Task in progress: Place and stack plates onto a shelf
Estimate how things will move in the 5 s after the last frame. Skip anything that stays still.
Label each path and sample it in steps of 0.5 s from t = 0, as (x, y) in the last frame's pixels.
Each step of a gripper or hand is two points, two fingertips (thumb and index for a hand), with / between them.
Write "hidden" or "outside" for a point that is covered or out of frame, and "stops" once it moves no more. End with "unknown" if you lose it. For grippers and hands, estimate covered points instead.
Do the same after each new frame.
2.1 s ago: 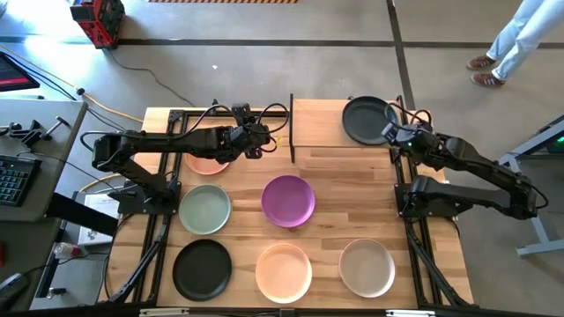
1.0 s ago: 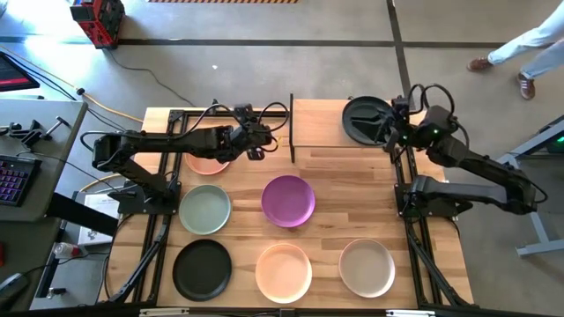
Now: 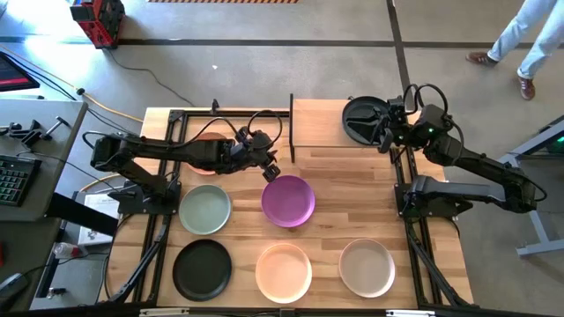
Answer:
purple plate: (288, 201) (288, 201) (288, 201) (288, 201) (288, 201) (287, 200) (286, 201) (285, 203) (283, 201) (280, 183) (275, 158)
robot's left gripper: (272, 145)/(276, 150) (275, 153)/(278, 157) (271, 169)/(274, 173) (269, 179)/(272, 183) (268, 180)/(271, 184) (266, 181)/(269, 185) (266, 182)/(269, 186) (268, 184)/(268, 185) (270, 182)/(270, 182) (264, 161)/(264, 161) (255, 136)/(255, 136)
robot's right gripper: (349, 122)/(348, 119) (347, 124)/(347, 121) (346, 125)/(346, 123) (346, 126)/(346, 123) (346, 126)/(346, 123) (346, 126)/(346, 123) (346, 126)/(346, 124) (346, 126)/(346, 123) (346, 126)/(346, 124) (344, 121)/(344, 117) (321, 118)/(323, 112)

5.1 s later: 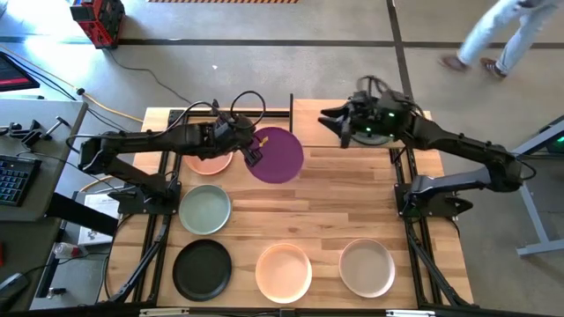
purple plate: (274, 155) (272, 153) (271, 155) (274, 155) (278, 154) (284, 149) (307, 136) (341, 124) (368, 121) (376, 114) (375, 114)
robot's left gripper: (254, 134)/(254, 134) (252, 131)/(252, 131) (253, 134)/(253, 134) (258, 133)/(258, 133) (260, 132)/(261, 132) (264, 133)/(266, 136) (273, 119)/(277, 123) stops
robot's right gripper: (318, 119)/(321, 113) (298, 133)/(302, 127) (295, 142)/(300, 136) (297, 143)/(303, 138) (300, 141)/(301, 141) (305, 139)/(305, 139) (329, 128)/(329, 128) (372, 113)/(372, 113) (396, 125)/(396, 125) (394, 129)/(394, 129) (391, 128)/(391, 128)

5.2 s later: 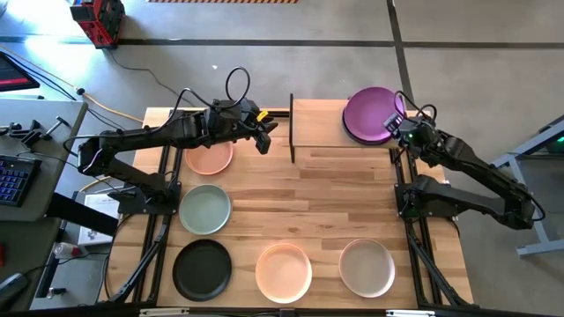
robot's left gripper: (273, 119)/(277, 124) (273, 119)/(277, 124) (273, 119)/(277, 124) (253, 142)/(257, 147) (238, 173)/(241, 177) (226, 205)/(226, 211) (218, 224)/(216, 230) (221, 238)/(218, 244) (220, 239)/(217, 245) (220, 241)/(217, 247) (223, 243)/(220, 249)
robot's right gripper: (392, 127)/(392, 128) (392, 125)/(395, 128) (394, 123)/(397, 126) (380, 134)/(383, 136) stops

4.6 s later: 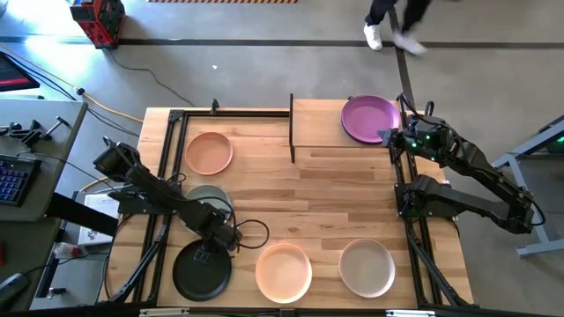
black plate: (202, 269) (202, 269) (202, 269) (215, 265) (231, 235) (259, 187) (271, 155) (271, 144) (272, 142) (277, 141) (279, 143)
passerby's hand: outside outside outside outside outside outside (526, 3)/(529, 5) (469, 39)/(471, 47) (458, 44)/(463, 51) outside outside
robot's left gripper: (221, 242)/(218, 248) (223, 245)/(220, 251) (222, 246)/(220, 250) (222, 240)/(222, 240) (228, 212)/(228, 212) (245, 164)/(245, 164) (249, 137)/(249, 137) (247, 127)/(247, 128) (247, 127)/(248, 127) (252, 126)/(252, 126) (255, 126)/(256, 127)
robot's right gripper: (377, 132)/(381, 133) (377, 133)/(380, 134) (376, 135)/(379, 135) (375, 135)/(379, 135) (372, 137)/(376, 137) (358, 128)/(361, 128) (332, 127)/(334, 123) (314, 127)/(319, 121) (297, 134)/(302, 128) (299, 133)/(300, 132) (300, 135)/(301, 135)

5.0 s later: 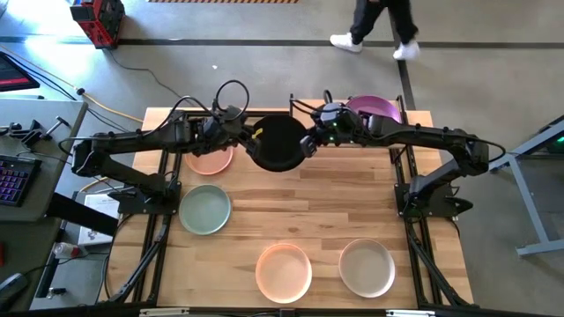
black plate: (279, 143) (279, 148) (306, 141) (356, 121) (370, 115) (375, 113) (375, 112) (373, 115) (372, 117) (371, 119) (369, 121)
robot's left gripper: (255, 126)/(256, 127) (260, 131)/(264, 134) (262, 116)/(265, 120) stops
robot's right gripper: (300, 135)/(301, 135) (302, 137)/(302, 137) (331, 131)/(331, 131) (383, 116)/(383, 116) (404, 131)/(404, 131) (394, 128)/(394, 128) (391, 128)/(391, 128) (391, 126)/(393, 128) (388, 126)/(391, 129) (383, 131)/(388, 134) (378, 136)/(383, 139)

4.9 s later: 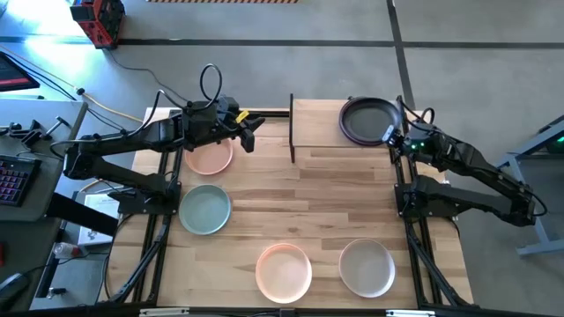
robot's left gripper: (261, 115)/(264, 118) (259, 113)/(263, 116) (259, 112)/(263, 116) (259, 111)/(262, 115) (257, 110)/(261, 114) (257, 113)/(261, 117) (257, 114)/(261, 117) (257, 114)/(261, 117) (254, 119)/(258, 122) (232, 142)/(236, 145) (227, 158)/(231, 161)
robot's right gripper: (379, 135)/(383, 139) (379, 134)/(384, 137) (387, 134)/(391, 137) (355, 125)/(358, 126) (336, 118)/(341, 117) (329, 120)/(335, 119) (328, 131)/(335, 129) (339, 131)/(346, 129) (336, 132)/(343, 129) (320, 140)/(325, 137) (319, 139)/(325, 136)

